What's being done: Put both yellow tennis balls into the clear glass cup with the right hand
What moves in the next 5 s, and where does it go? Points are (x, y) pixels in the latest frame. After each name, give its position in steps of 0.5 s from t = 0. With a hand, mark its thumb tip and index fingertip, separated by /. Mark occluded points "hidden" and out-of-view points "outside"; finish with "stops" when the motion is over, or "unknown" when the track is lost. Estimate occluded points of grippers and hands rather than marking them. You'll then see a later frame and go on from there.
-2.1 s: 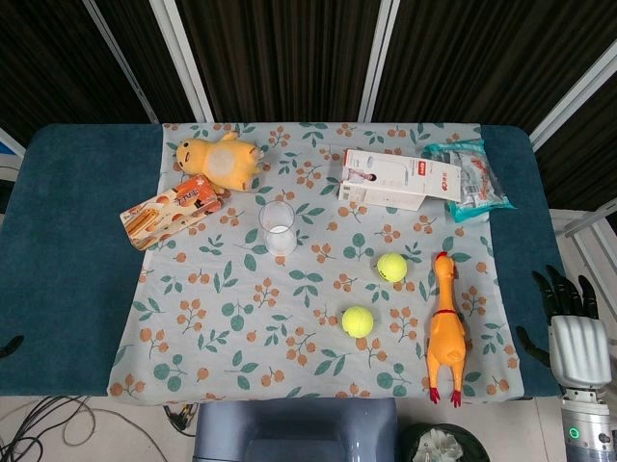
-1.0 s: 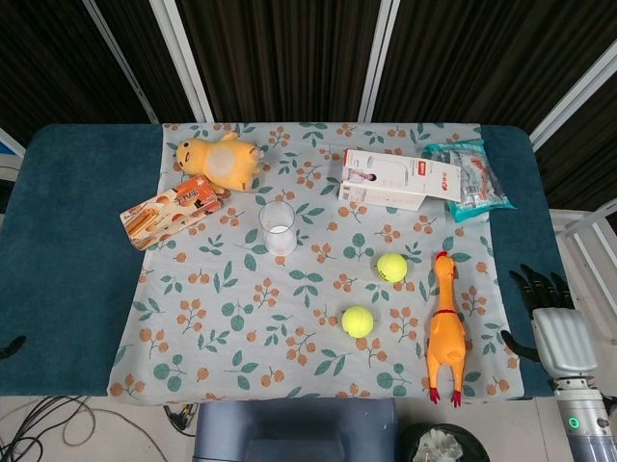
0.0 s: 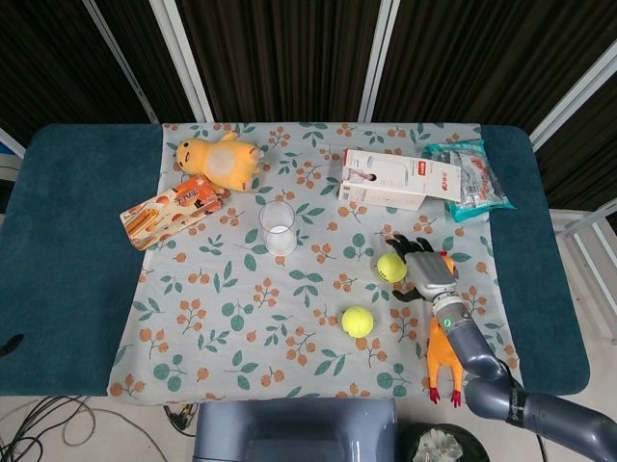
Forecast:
yellow tennis ball: (391, 268) (391, 271) (392, 268) (373, 235) (339, 200) (290, 207) (280, 221) (280, 237) stops
right robot hand: (393, 292)/(386, 241) (382, 286)/(375, 248) (381, 280)/(380, 256) (360, 248)/(358, 224) (325, 215)/(323, 188) (278, 224)/(276, 195) (269, 235)/(265, 197) (281, 243)/(273, 189) (320, 268)/(309, 211) (361, 320)/(349, 265) (362, 338)/(350, 285)
left robot hand: (22, 335)/(0, 282) (18, 334)/(0, 281) (16, 334)/(0, 281) (15, 334)/(0, 281) (14, 333)/(0, 280) (9, 333)/(0, 280) (4, 331)/(0, 279) (3, 332)/(0, 279) (3, 332)/(0, 280) (6, 333)/(0, 281) (8, 334)/(0, 281)

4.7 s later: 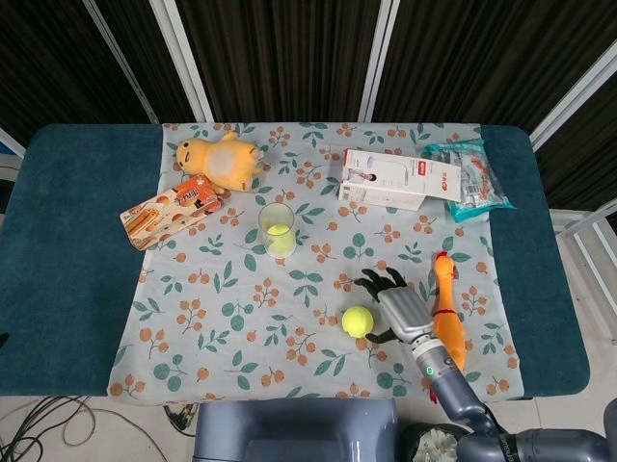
yellow tennis ball: (358, 321) (358, 321) (358, 321) (358, 318) (353, 297) (332, 251) (297, 215) (269, 215) (276, 222) (277, 229) (278, 229)
right robot hand: (366, 335)/(355, 281) (359, 340)/(346, 288) (353, 343)/(341, 296) (351, 336)/(343, 300) (344, 313)/(340, 284) (323, 269)/(319, 237) (287, 233)/(283, 200) (261, 232)/(256, 200) (271, 237)/(264, 197) (300, 237)/(292, 173) (384, 265)/(377, 195)

